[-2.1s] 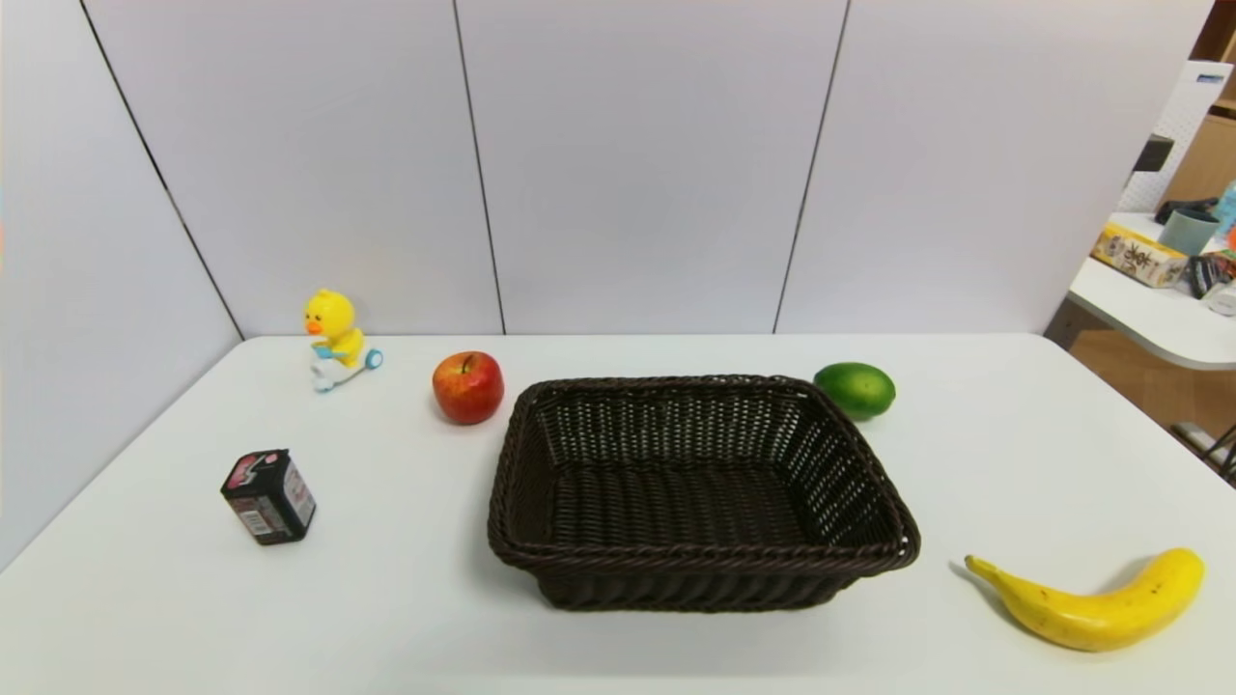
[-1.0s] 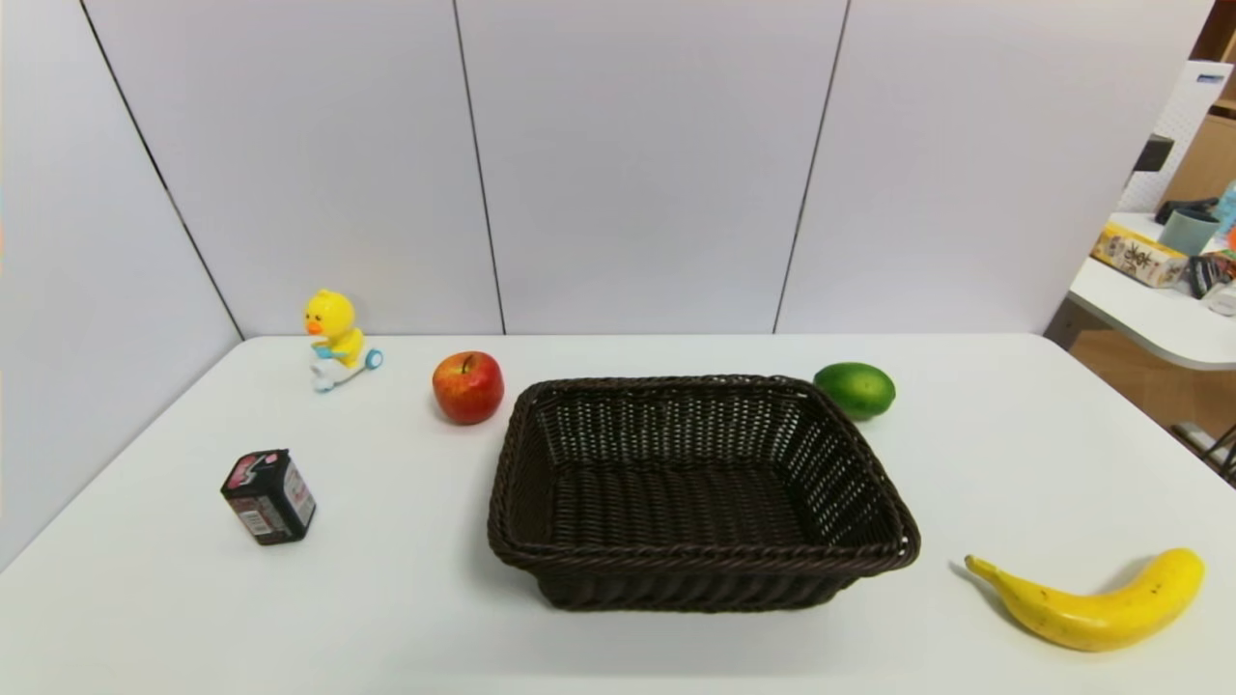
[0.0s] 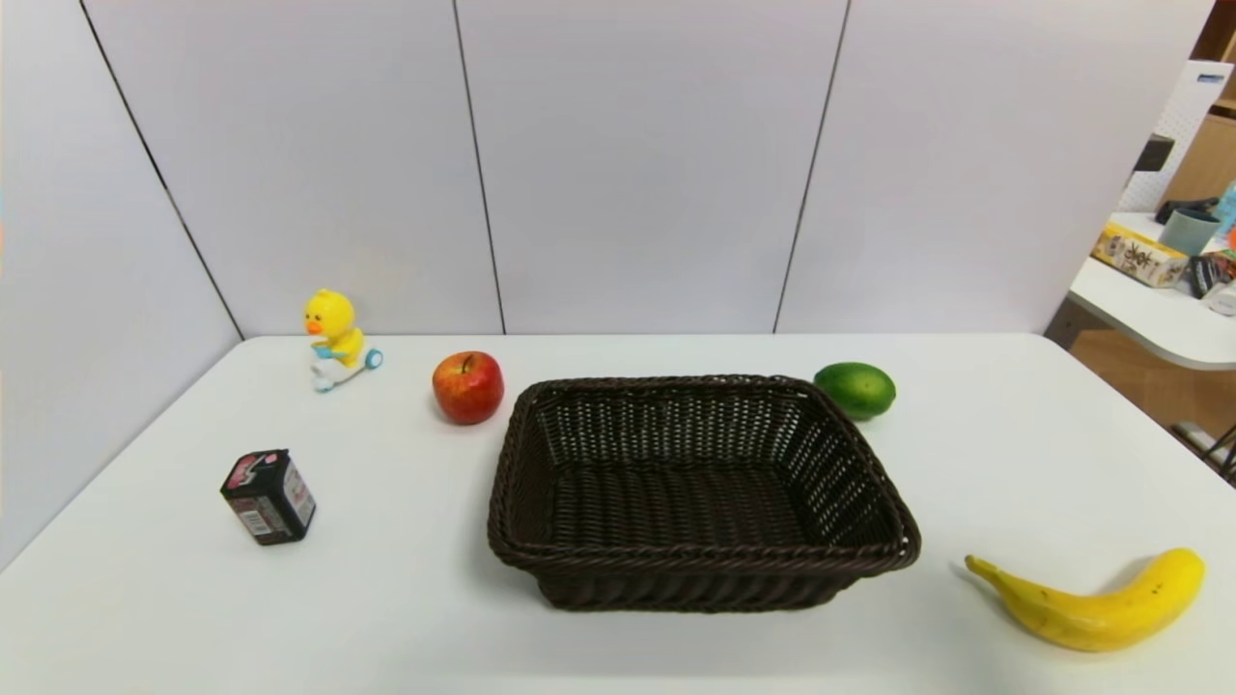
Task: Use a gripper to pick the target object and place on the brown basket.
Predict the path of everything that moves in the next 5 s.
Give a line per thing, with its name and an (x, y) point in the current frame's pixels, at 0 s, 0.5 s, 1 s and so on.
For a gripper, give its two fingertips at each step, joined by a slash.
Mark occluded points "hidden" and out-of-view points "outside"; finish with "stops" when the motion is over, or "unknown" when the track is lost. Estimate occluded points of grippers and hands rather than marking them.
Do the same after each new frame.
yellow banana: (1095, 612) (1095, 612) (1095, 612) (1095, 612) (1095, 612) (1095, 612) (1095, 612) (1095, 612) (1088, 608) (1098, 585) (1128, 508)
robot's right gripper: outside outside (1188, 433)/outside (1110, 474)/outside (1069, 527)/(1207, 609) (1036, 548)/(1167, 635) (1042, 573)/(1173, 659) (1060, 597)/(1147, 656) (1081, 615)/(1113, 638) (1096, 593)/(1129, 614) (1127, 516)/(1161, 535)

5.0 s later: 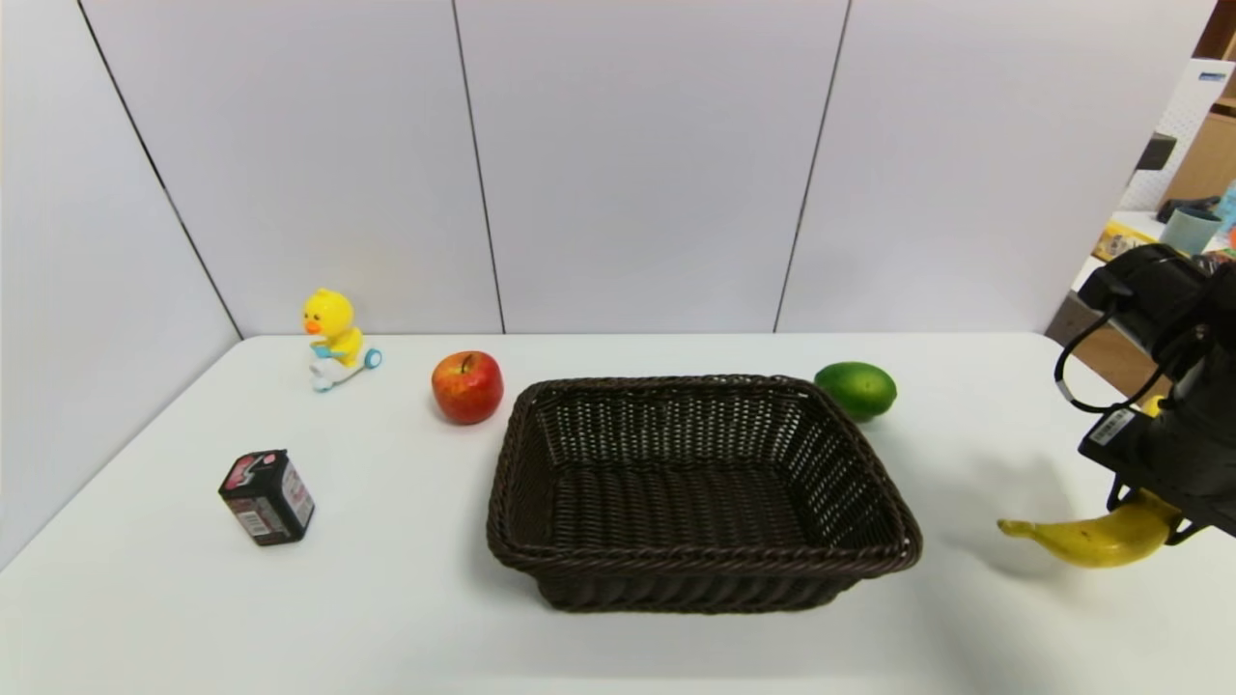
yellow banana: (1128, 508) (1148, 336) (1102, 183) (1006, 150) (924, 201) (880, 272) (790, 322) (729, 374) (699, 421) (685, 441) (680, 460)
robot's right gripper: (1127, 516)/(1161, 535) (1138, 349)/(1173, 364) (1099, 185)/(1134, 189) (982, 179)/(1014, 178) (911, 232)/(939, 222) (874, 298)/(895, 279) (779, 342)/(796, 320) (719, 390)/(733, 368) (701, 438)/(712, 415) (692, 458)/(702, 434) (692, 485)/(708, 445)

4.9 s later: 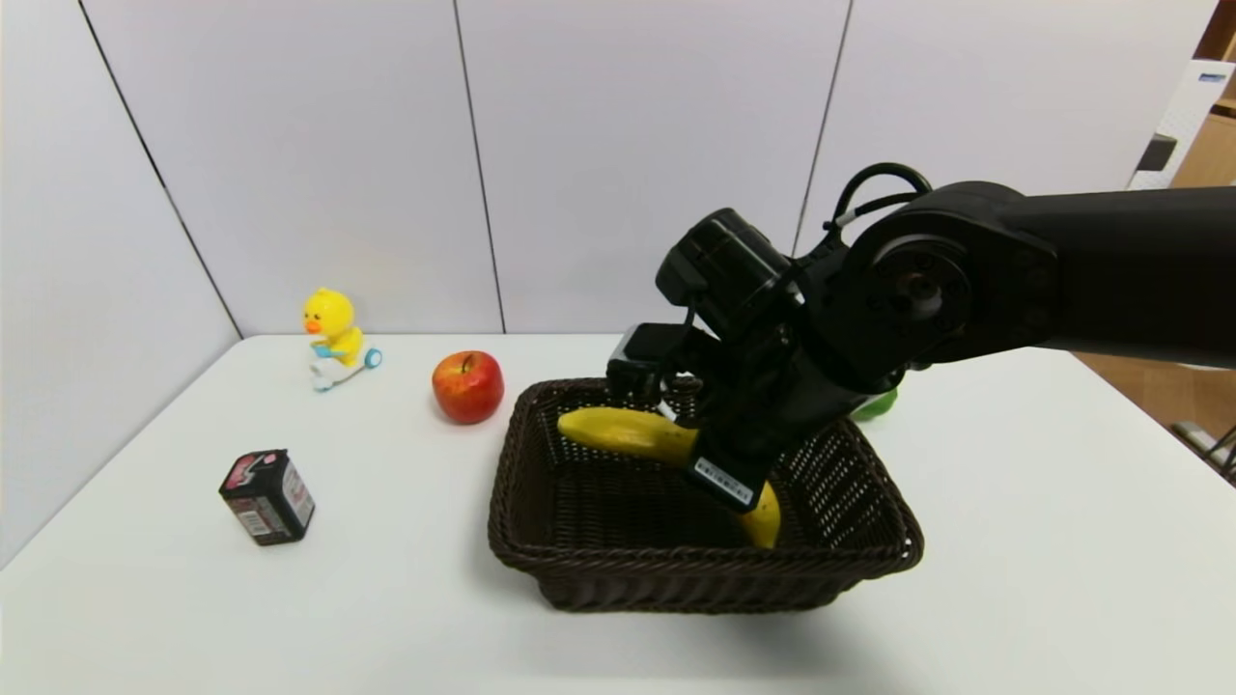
yellow banana: (684, 456) (660, 486) stops
robot's right gripper: (693, 478)/(705, 447) (685, 502)/(714, 432) (680, 435)/(723, 360) (749, 326)/(812, 255) (917, 215)/(1023, 162) (1081, 182)/(1220, 153) outside outside stops

